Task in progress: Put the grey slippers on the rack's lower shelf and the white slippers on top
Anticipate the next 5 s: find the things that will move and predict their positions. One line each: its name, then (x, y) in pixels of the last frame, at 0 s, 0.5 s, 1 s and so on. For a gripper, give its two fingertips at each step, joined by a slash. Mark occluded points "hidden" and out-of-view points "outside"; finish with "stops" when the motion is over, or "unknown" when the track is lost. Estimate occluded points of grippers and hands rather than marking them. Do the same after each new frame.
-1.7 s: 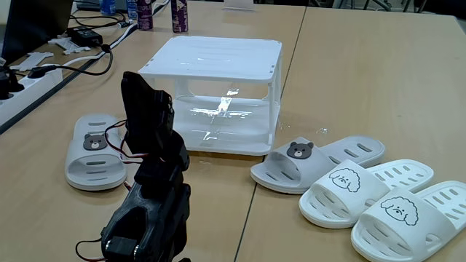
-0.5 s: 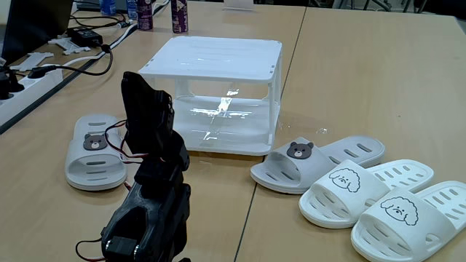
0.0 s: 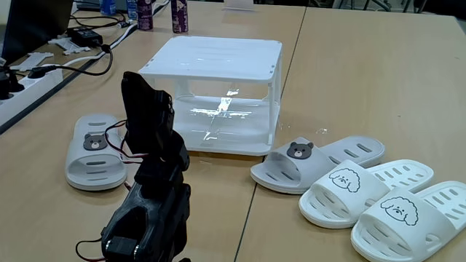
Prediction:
grey bear slipper: (96, 152) (96, 152) (96, 152) (96, 152) (96, 152) (96, 151) (95, 150) (92, 153) (91, 148) (115, 136) (155, 142)
gripper: (128, 75)/(128, 75) (128, 75)/(128, 75) (181, 36)/(181, 36) (149, 135)/(149, 135) (84, 151)/(83, 163) (99, 145)/(97, 163) (105, 134)/(104, 151) (100, 129)/(100, 132) (90, 126)/(90, 126) (115, 116)/(115, 116) (168, 105)/(168, 105)

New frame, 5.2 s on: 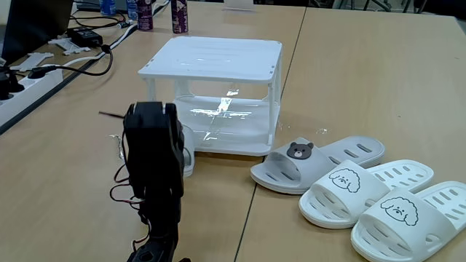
grey bear slipper: (162, 150) (168, 135) (177, 121) (182, 117) (180, 118) (177, 120) (176, 123) (175, 123) (173, 125) (173, 129) (171, 132)
gripper: (174, 117)/(174, 117) (180, 102)/(180, 102) (188, 92)/(188, 92) (205, 89)/(205, 90) (188, 89)/(186, 102) (186, 98)/(182, 117) (179, 102)/(175, 123) (179, 106)/(175, 128) (173, 108)/(169, 131) (166, 112)/(163, 129) (157, 111)/(154, 133)

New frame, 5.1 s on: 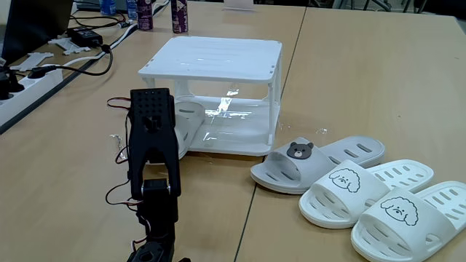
grey bear slipper: (170, 132) (162, 138) (170, 129) (183, 111) (181, 113) (179, 119) (176, 123) (175, 126) (173, 129) stops
gripper: (156, 113)/(152, 135) (159, 120)/(155, 142) (174, 102)/(174, 102) (178, 91)/(178, 91) (177, 87)/(173, 111) (175, 98)/(171, 117) (171, 104)/(168, 123) (171, 98)/(167, 122) (173, 103)/(169, 126) (185, 104)/(180, 126) (185, 106)/(181, 126)

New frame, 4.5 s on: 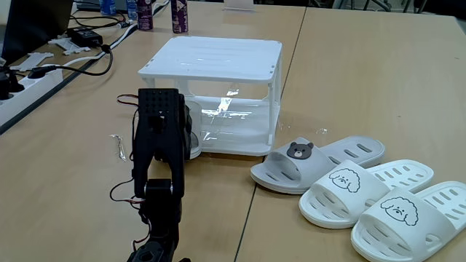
grey bear slipper: (315, 164) (315, 164) (315, 164) (315, 164) (316, 162) (320, 154) (308, 132) (286, 133) (239, 149) (226, 148) (224, 142)
gripper: (185, 104)/(180, 126) (185, 106)/(181, 126) (192, 110)/(188, 130) (279, 120)/(274, 140) (307, 137)/(301, 156) (323, 129)/(323, 131) (305, 92)/(305, 93) (276, 114)/(276, 115) (234, 130)/(234, 130) (198, 125)/(198, 126) (214, 107)/(214, 108)

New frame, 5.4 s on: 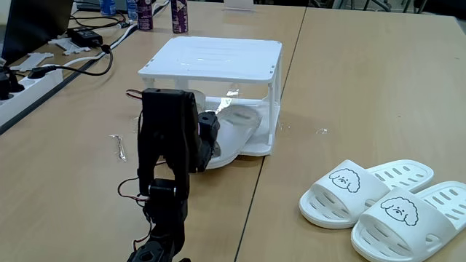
grey bear slipper: (223, 137) (230, 131) (236, 122) (237, 122) (235, 127) stops
white dog slipper: (362, 192) (362, 192) (362, 192) (362, 192) (362, 192) (362, 192) (362, 192) (362, 192) (362, 192) (366, 181) (378, 127)
gripper: (212, 112)/(212, 113) (227, 105)/(227, 106) (230, 97)/(230, 97) (230, 91)/(228, 102) (226, 99)/(221, 120) (236, 101)/(230, 122) (259, 111)/(258, 112) (308, 174)/(307, 174) (340, 167)/(333, 184) (362, 161)/(357, 178) (372, 147)/(371, 148)

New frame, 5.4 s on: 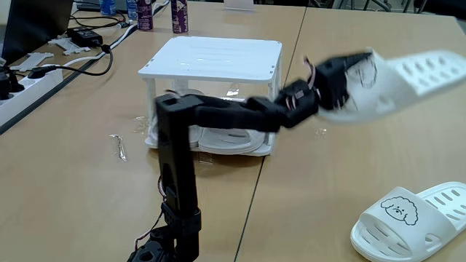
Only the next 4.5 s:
white dog slipper: (387, 84) (260, 35) (157, 17) (160, 30) (188, 45) (186, 48) stops
gripper: (372, 50)/(372, 51) outside (133, 3)/(133, 4) (176, 15)/(176, 16) (188, 14)/(184, 40) (187, 17)/(182, 43) (180, 24)/(177, 40) (177, 24)/(174, 40) (234, 43)/(232, 57) (271, 129)/(267, 143)

